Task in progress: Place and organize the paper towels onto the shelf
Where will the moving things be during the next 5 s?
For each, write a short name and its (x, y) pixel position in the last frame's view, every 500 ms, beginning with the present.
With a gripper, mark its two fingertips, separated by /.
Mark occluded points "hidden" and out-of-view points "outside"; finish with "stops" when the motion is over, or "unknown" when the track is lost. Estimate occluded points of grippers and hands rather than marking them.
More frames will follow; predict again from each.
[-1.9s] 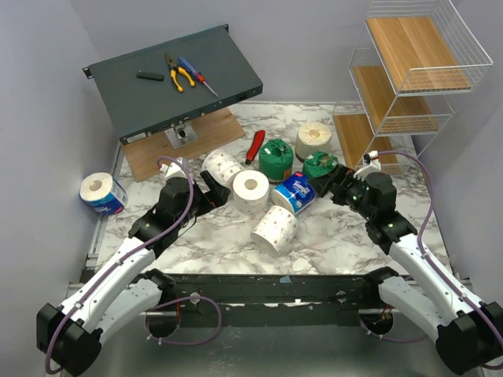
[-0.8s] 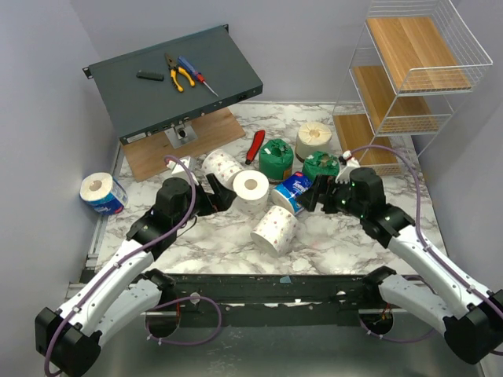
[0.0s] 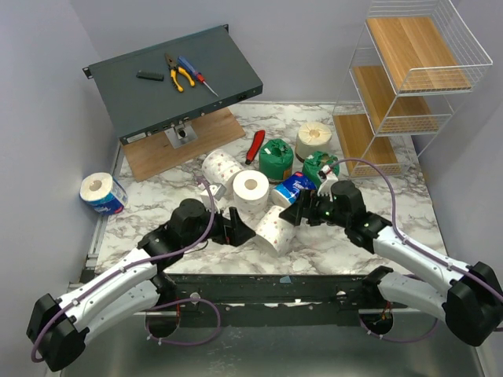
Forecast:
robot's left gripper: (236, 227)/(255, 233) (246, 235)/(262, 241) (248, 245)/(264, 250) (255, 244)/(271, 249) (255, 232)/(273, 235) (248, 222)/(266, 222) (254, 232)/(270, 234) (259, 228)/(275, 229) (255, 223)/(272, 224) (246, 225)/(263, 227) (243, 228)/(261, 229)
robot's right gripper: (280, 215)/(297, 214) (279, 225)/(295, 223) (285, 229)/(301, 228) (283, 228)/(300, 229) (282, 235)/(298, 234) (285, 233)/(301, 232) (281, 232)/(296, 231) (281, 238)/(295, 235) (288, 233)/(304, 231) (284, 227)/(298, 226) (283, 232)/(296, 230)

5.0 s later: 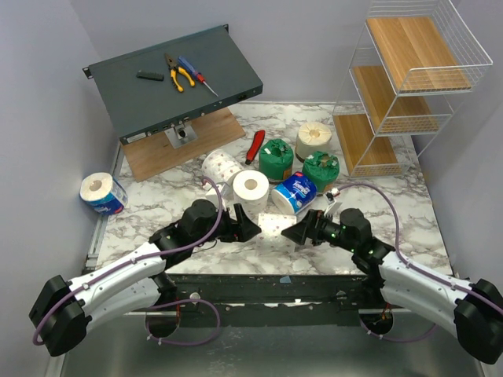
dotted white paper roll: (277, 232) (276, 232) (273, 234) (273, 234) (284, 213) (269, 232) (274, 232) (278, 231) stops
robot's left gripper: (243, 228)/(261, 229) (243, 229)/(260, 230) (243, 230)/(260, 231) (241, 228)/(258, 229) (228, 222)/(246, 222) (224, 222)/(242, 221) (220, 223)/(239, 222) (221, 221)/(241, 220) (222, 218)/(243, 217) (223, 219)/(245, 220) (224, 220)/(245, 221)
robot's right gripper: (283, 232)/(296, 230) (282, 235)/(292, 233) (283, 235)/(288, 233) (285, 234)/(289, 233) (293, 214)/(298, 213) (268, 233)/(275, 229) (271, 237)/(280, 230) (266, 234)/(289, 221) (286, 213)/(308, 210) (283, 219)/(301, 216) (285, 221)/(299, 219)

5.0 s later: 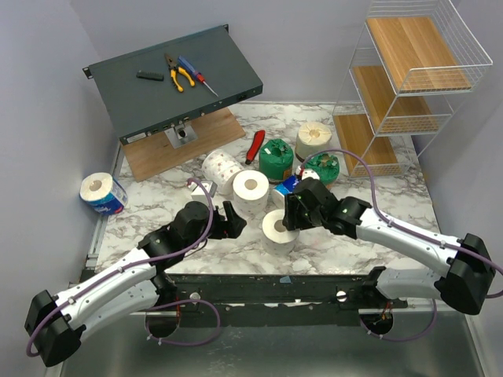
dotted white paper roll: (281, 231) (286, 189) (291, 147) (325, 91) (354, 108) (370, 212) (384, 225) stops
robot's right gripper: (285, 222)/(299, 219) (291, 217)/(300, 216) (301, 151)/(312, 149) (337, 80)/(350, 83) (396, 15)/(409, 22) (353, 54)/(379, 64) (333, 142)/(359, 149) (353, 174)/(378, 189) (366, 193)/(388, 211) (366, 197)/(388, 217) (365, 200)/(387, 219)

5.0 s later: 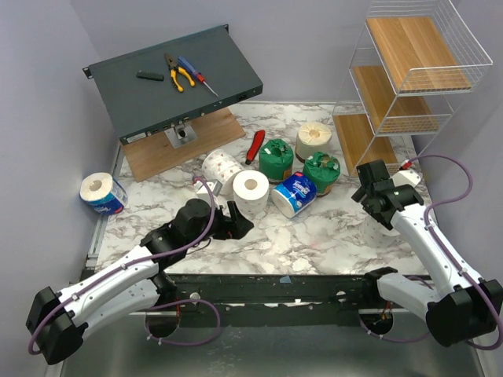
dotted white paper roll: (383, 225) (375, 224) (367, 222) (366, 194) (375, 126) (385, 58) hidden hidden hidden hidden hidden
robot's left gripper: (233, 223)/(253, 224) (235, 224)/(255, 226) (236, 225)/(256, 226) (235, 224)/(255, 225) (239, 216)/(259, 217) (238, 213)/(259, 215) (237, 213)/(258, 215) stops
robot's right gripper: (365, 200)/(387, 219) (361, 204)/(378, 217) (361, 207)/(368, 212) (363, 182)/(369, 185) (375, 98)/(381, 101) (381, 43)/(388, 47) (421, 17)/(428, 23) (419, 26)/(426, 31) (413, 30)/(420, 36) (409, 24)/(430, 41) (409, 14)/(433, 36)

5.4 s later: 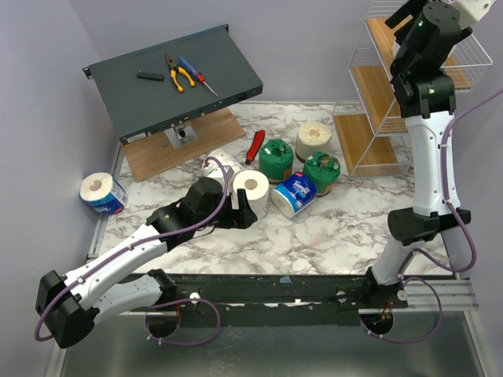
robot's left gripper: (235, 216)/(257, 218) (234, 216)/(256, 218) (234, 217)/(256, 219) (234, 217)/(256, 218) (235, 213)/(256, 215) (233, 215)/(254, 216) (233, 217)/(254, 217) (220, 208)/(241, 203) (228, 193)/(249, 186) (228, 190)/(250, 183) (230, 192)/(246, 187)
robot's right gripper: (406, 6)/(429, 30) outside/(432, 19) outside/(436, 15) outside/(434, 9) (341, 25)/(372, 45) (333, 127)/(364, 141) (320, 159)/(347, 172) (303, 180)/(329, 189) (291, 186)/(318, 190) (295, 192)/(322, 194) (297, 191)/(324, 194)

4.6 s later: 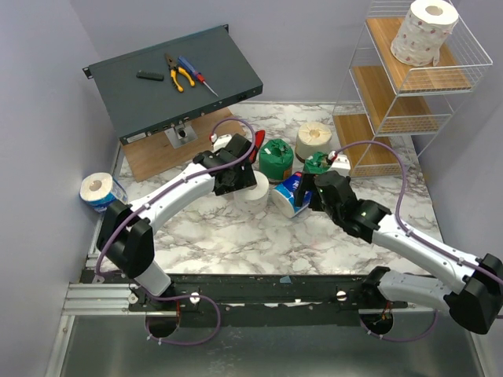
dotted white paper roll: (424, 32) (424, 32) (424, 32) (424, 32) (424, 32) (424, 32) (424, 32) (425, 32) (424, 34) (421, 38) (416, 45)
plain white paper roll: (251, 192) (250, 193) (246, 199) (243, 205) stops
robot's left gripper: (227, 190)/(248, 184) (231, 192)/(245, 187) (230, 198)/(238, 195) (227, 202)/(235, 200) stops
robot's right gripper: (296, 192)/(322, 195) (297, 191)/(324, 193) (327, 176)/(356, 187) (361, 152)/(389, 169) (363, 127)/(391, 143) (371, 121)/(394, 135) (382, 121)/(396, 130) (385, 122)/(391, 125) (387, 124)/(390, 126) (388, 134)/(390, 135) (382, 142)/(385, 144)

